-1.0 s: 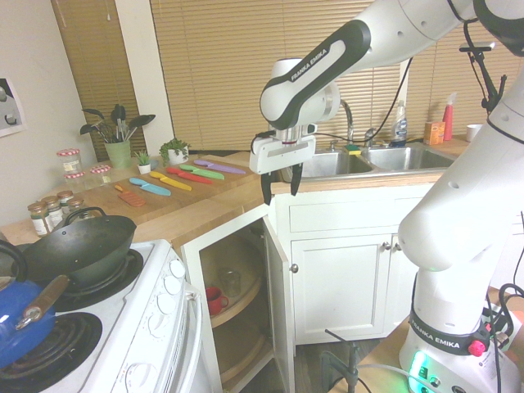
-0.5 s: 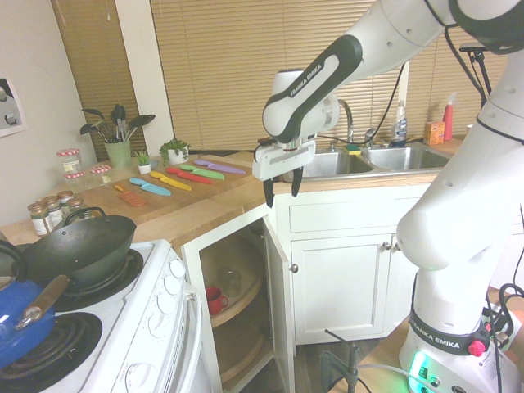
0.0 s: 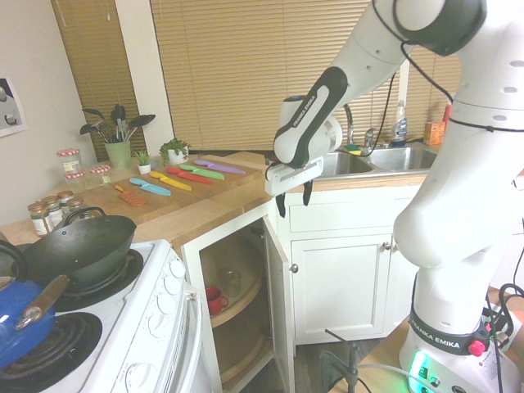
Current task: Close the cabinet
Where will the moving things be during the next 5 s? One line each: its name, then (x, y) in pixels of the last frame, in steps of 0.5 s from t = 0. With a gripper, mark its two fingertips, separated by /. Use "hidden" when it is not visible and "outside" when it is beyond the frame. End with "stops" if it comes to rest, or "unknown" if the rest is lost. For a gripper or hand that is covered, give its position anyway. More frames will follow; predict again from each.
white cabinet door: (279, 308) (279, 308) (279, 308) (279, 308) (279, 308) (279, 308) (279, 308) (278, 308) (274, 309) (260, 308) (246, 303)
robot gripper: (283, 217)/(306, 205) (288, 232)/(310, 223) (284, 243)/(305, 233) (286, 246)/(305, 236) (287, 246)/(303, 237) (291, 246)/(299, 240) (293, 246)/(296, 244) (284, 245)/(287, 243) (275, 246)/(278, 244) (259, 248)/(261, 245) (243, 245)/(245, 243)

